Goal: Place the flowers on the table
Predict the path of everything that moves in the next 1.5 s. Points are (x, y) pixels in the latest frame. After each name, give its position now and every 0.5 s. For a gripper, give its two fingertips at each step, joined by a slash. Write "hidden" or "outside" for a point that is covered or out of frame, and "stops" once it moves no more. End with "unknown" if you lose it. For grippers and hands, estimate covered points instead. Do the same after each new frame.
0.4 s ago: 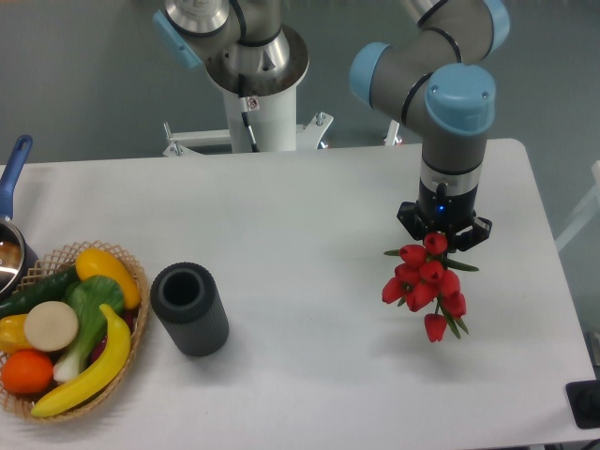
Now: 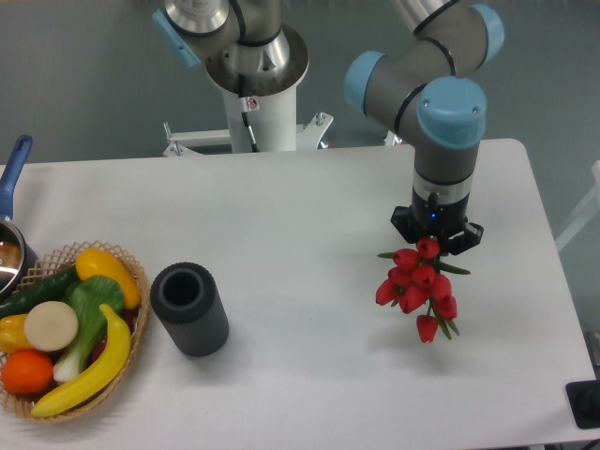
red tulip bouquet: (421, 282) (405, 291) (378, 296) (365, 296)
gripper: (437, 256)/(432, 255) (424, 267)/(418, 265) (402, 274)/(384, 267) (422, 279)/(374, 260)

